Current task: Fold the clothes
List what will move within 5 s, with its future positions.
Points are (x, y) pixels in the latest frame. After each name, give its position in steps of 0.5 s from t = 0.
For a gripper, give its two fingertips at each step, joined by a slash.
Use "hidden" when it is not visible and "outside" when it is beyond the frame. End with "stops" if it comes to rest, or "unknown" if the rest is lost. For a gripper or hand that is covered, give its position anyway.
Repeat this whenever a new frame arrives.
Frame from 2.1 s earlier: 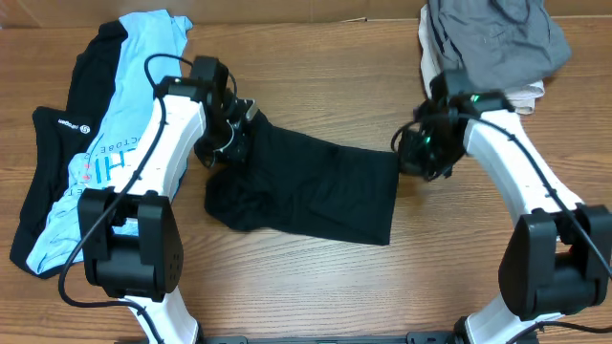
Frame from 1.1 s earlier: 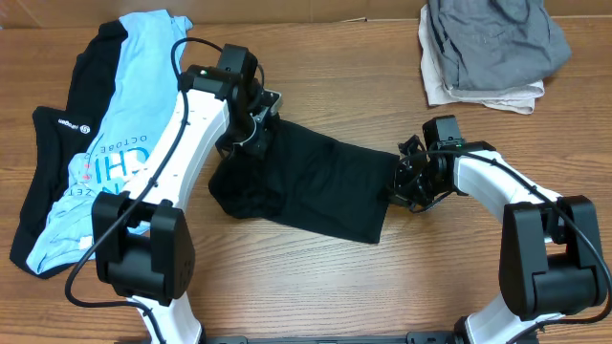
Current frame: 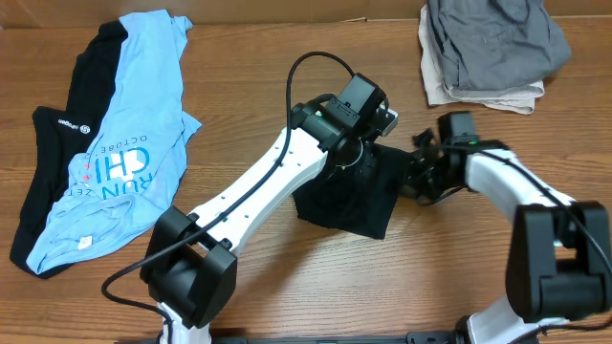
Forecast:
black garment: (350, 187) (350, 183) (349, 179) (349, 179) (349, 179) (349, 179) (349, 179) (364, 179) stops
robot's left gripper: (367, 163)/(367, 164) (371, 155)/(408, 178) (408, 96)/(449, 124) (250, 11)/(304, 17) (225, 21)/(280, 24) (224, 23)/(279, 26) (224, 23)/(279, 26) (224, 22)/(279, 26) (225, 28)/(279, 31) (220, 29)/(275, 34) (219, 29)/(274, 33)
robot's right gripper: (388, 187)/(388, 187) (444, 110)/(455, 120) (467, 113)/(483, 128) (371, 132)/(391, 129) (329, 151)/(345, 146) (340, 141)/(359, 137) (354, 148)/(354, 148) (403, 167)/(403, 167) (386, 164)/(399, 168) (354, 161)/(379, 165) (347, 169)/(379, 172)

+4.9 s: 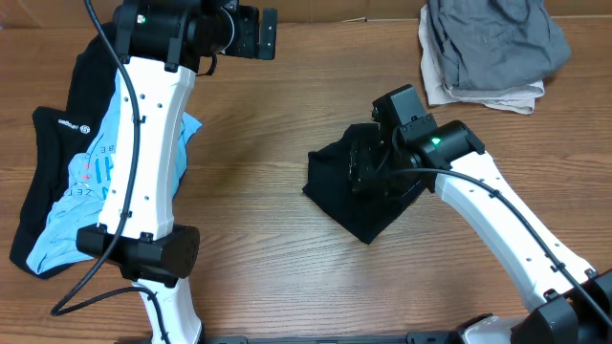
black garment: (368, 181) (367, 181) (365, 183) (363, 186) (367, 196) (373, 216) (373, 216) (373, 216) (375, 215) (383, 205) (383, 205)
robot's right gripper: (349, 168)/(378, 172) (345, 169)/(379, 170) (341, 175)/(367, 175) (346, 189)/(347, 189) (379, 228)/(379, 228) (392, 269)/(400, 271) (371, 196)/(407, 205) (381, 184)/(408, 190) (403, 185)/(404, 185) (428, 162)/(453, 170) (400, 185)/(428, 194)

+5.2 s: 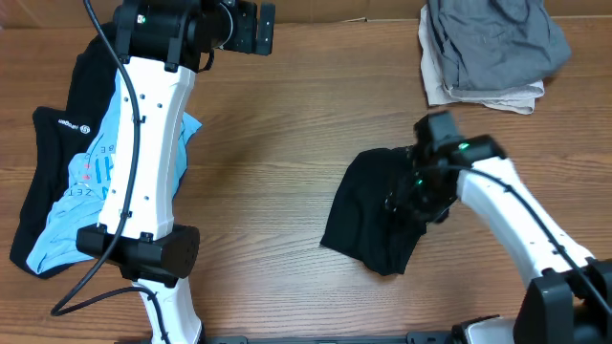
black garment: (383, 205) (383, 205) (383, 205) (384, 206) (386, 207) (387, 209) (387, 209) (387, 209) (387, 209) (380, 209) (370, 210)
robot's right gripper: (385, 207)/(413, 215) (419, 234)/(419, 234) (407, 228)/(429, 236) (395, 219)/(416, 226) (409, 244)/(409, 245) (415, 263)/(431, 271) (407, 234)/(435, 250) (397, 212)/(435, 233) (388, 207)/(426, 227) (397, 194)/(426, 211) (395, 203)/(398, 205)

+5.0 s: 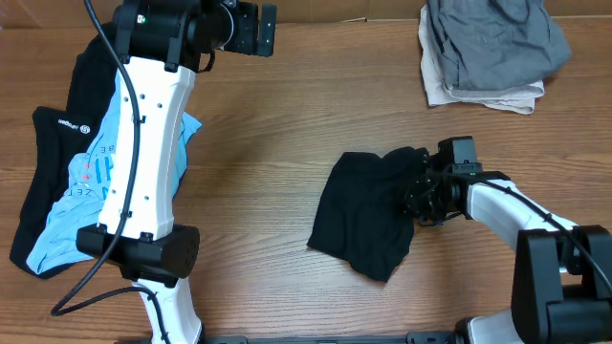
black garment: (370, 210) (370, 191) (398, 101) (455, 29) (507, 19) (514, 33) (513, 34) (513, 37) stops
robot's left gripper: (217, 22)/(272, 28) (217, 22)/(272, 28) (217, 22)/(272, 28) (217, 21)/(272, 28) (224, 30)/(276, 35) (232, 30)/(281, 35) stops
robot's right gripper: (395, 203)/(398, 205) (394, 173)/(396, 174) (414, 73)/(416, 75) outside (549, 7)/(548, 10) (535, 23)/(528, 52) (567, 16)/(581, 54) outside (500, 41)/(536, 58) outside/(585, 6) outside

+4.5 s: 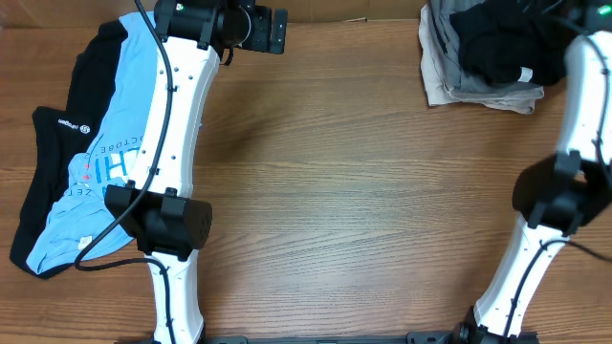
robot's left gripper: (233, 27)/(282, 32) (233, 27)/(282, 32) (233, 27)/(282, 32) (233, 27)/(282, 32) (233, 27)/(282, 32) (233, 27)/(282, 32) (233, 27)/(282, 32) (233, 27)/(282, 32) (233, 27)/(282, 32) (233, 27)/(282, 32) (215, 22)/(268, 28)
robot's right gripper: outside/(585, 6) outside outside/(609, 4) (531, 3)/(596, 22) (480, 56)/(543, 60) (450, 172)/(502, 167) (443, 187)/(493, 183) (435, 195)/(482, 194) stops

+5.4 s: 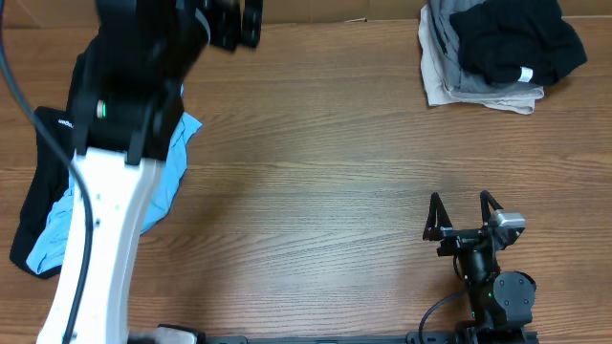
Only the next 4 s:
robot's left gripper: outside (178, 94)/(233, 109) (169, 166)/(223, 177) (172, 189)/(224, 198) (171, 199)/(223, 206) stops

